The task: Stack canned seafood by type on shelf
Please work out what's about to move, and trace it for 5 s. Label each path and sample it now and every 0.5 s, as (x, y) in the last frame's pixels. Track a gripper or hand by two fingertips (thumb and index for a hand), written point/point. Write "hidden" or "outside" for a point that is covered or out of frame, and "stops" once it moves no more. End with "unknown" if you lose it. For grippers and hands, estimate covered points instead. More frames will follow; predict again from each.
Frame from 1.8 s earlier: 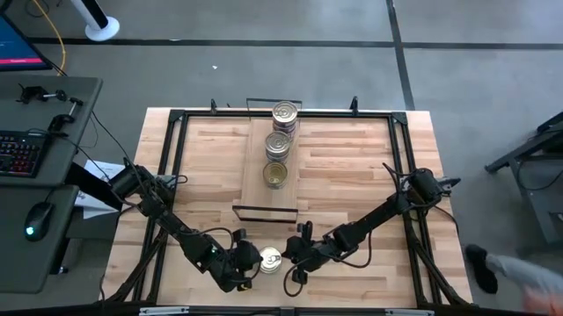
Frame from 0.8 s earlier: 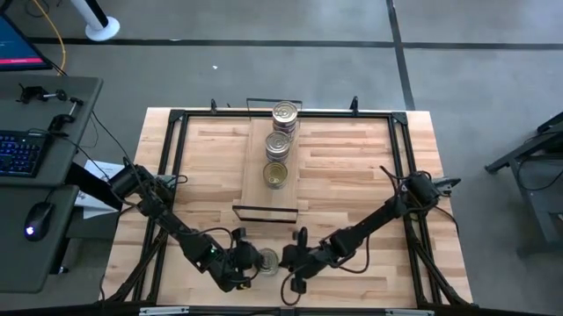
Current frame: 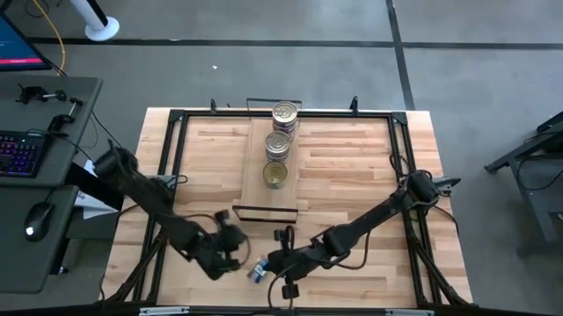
robot's left gripper: (248, 239)/(248, 239) (237, 243)/(237, 243) (230, 228)/(230, 228) (222, 229)/(222, 229) (220, 226)/(220, 226) (221, 227)/(221, 227) (221, 226)/(221, 226) (221, 222)/(221, 222) (221, 216)/(221, 216) (225, 211)/(225, 211) (233, 223)/(233, 223)
robot's right gripper: (263, 267)/(263, 267) (264, 282)/(258, 269) (265, 276)/(254, 259) (266, 274)/(255, 258) (261, 273)/(251, 256) (273, 267)/(258, 254) (271, 266)/(256, 254) (269, 264)/(254, 253) (270, 265)/(261, 259) (302, 266)/(297, 255) (352, 258)/(350, 247)

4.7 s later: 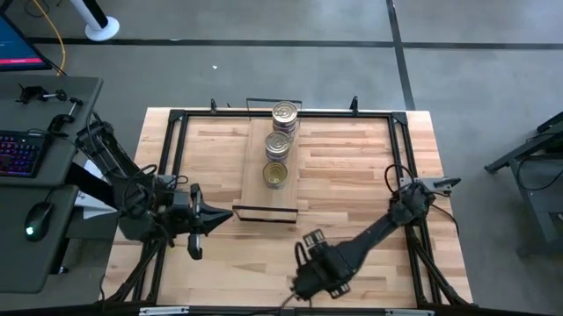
blue-labelled seafood can: hidden hidden (303, 162) (280, 136) (274, 140) (275, 139) (275, 139) (274, 140) (274, 138) stops
robot's left gripper: (233, 212)/(233, 212) (229, 230)/(229, 230) (242, 198)/(242, 198) (249, 200)/(249, 200) (249, 200)/(249, 200) (250, 203)/(250, 203) (250, 206)/(250, 206) (250, 207)/(250, 207) (250, 207)/(250, 207) (250, 207)/(250, 207) (252, 212)/(252, 212)
robot's right gripper: (323, 266)/(318, 255) (352, 234)/(355, 223) (311, 166)/(311, 156) (285, 139)/(283, 131) (278, 143)/(276, 134) (279, 143)/(278, 133) (279, 142)/(278, 132) (278, 145)/(277, 132) (283, 142)/(282, 128) (285, 148)/(285, 132) (285, 145)/(288, 129)

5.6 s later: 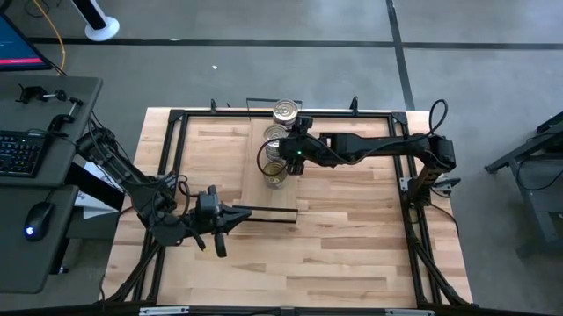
robot's left gripper: (252, 213)/(252, 213) (248, 211)/(248, 211) (248, 210)/(248, 210) (248, 210)/(248, 210) (247, 211)/(247, 211) (234, 193)/(234, 193) (238, 200)/(238, 200) (231, 187)/(231, 187) (218, 184)/(218, 184) stops
robot's right gripper: (283, 148)/(286, 131) (283, 148)/(286, 132) (283, 148)/(287, 132) (283, 148)/(287, 132) (282, 150)/(287, 134) (285, 163)/(288, 147) (301, 179)/(304, 163) (315, 199)/(319, 184) (319, 197)/(324, 182) stops

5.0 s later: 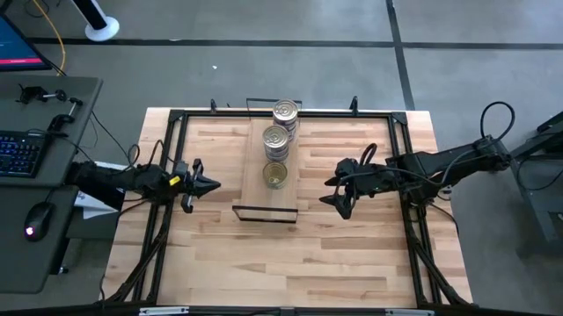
robot's right gripper: (320, 199)/(325, 185) (319, 200)/(324, 185) (337, 201)/(337, 188) (362, 188)/(358, 175) (356, 194)/(354, 179) stops

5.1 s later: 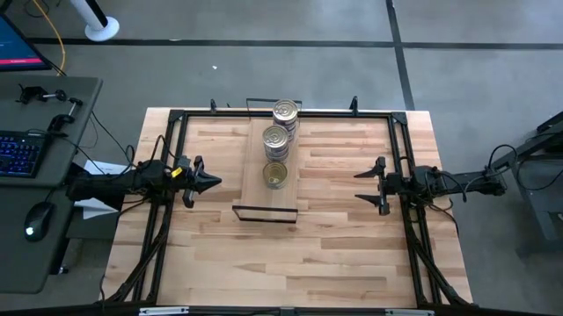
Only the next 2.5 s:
human hand: outside (2, 230)/(18, 217) (9, 226)/(25, 213) (18, 222)/(34, 207) stops

